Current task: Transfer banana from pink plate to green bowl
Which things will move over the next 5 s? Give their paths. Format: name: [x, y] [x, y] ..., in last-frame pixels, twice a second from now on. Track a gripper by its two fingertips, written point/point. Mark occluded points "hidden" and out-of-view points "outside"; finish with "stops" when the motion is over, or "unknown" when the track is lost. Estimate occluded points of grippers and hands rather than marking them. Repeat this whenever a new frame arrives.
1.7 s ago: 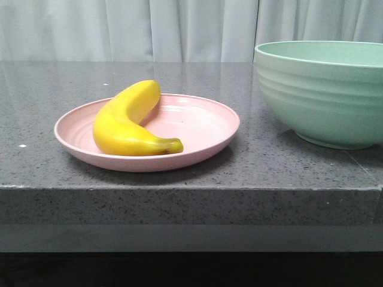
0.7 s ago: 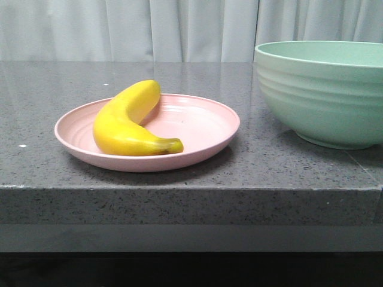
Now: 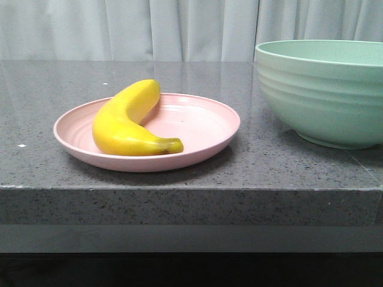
yellow banana: [130, 120] [130, 120] [130, 120] [130, 120] [130, 120] [135, 112] [143, 79] [149, 26] [148, 19] [148, 17] [165, 12]
robot's left gripper: outside outside outside outside/[8, 26] [89, 108]/[130, 109] [103, 130]/[135, 131] [125, 93]/[144, 92] [141, 22]/[163, 17] [142, 19]/[164, 14] [142, 18]/[164, 12] [138, 10]/[166, 3]

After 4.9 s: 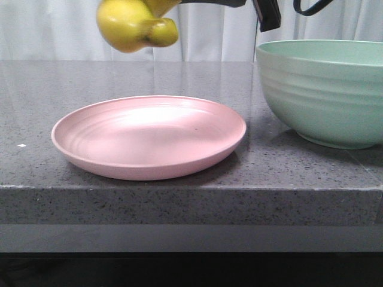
yellow banana: [148, 9] [218, 20] [288, 32] [340, 44] [322, 61] [318, 65] stops
robot's left gripper: [141, 9]/[164, 2] [131, 13]/[174, 1] [130, 14]/[174, 2] [130, 14]/[174, 2] [130, 14]/[174, 2] [113, 10]/[148, 2] outside outside outside outside outside
robot's right gripper: outside outside outside outside/[326, 4] [307, 15]/[328, 20] outside outside outside outside outside outside

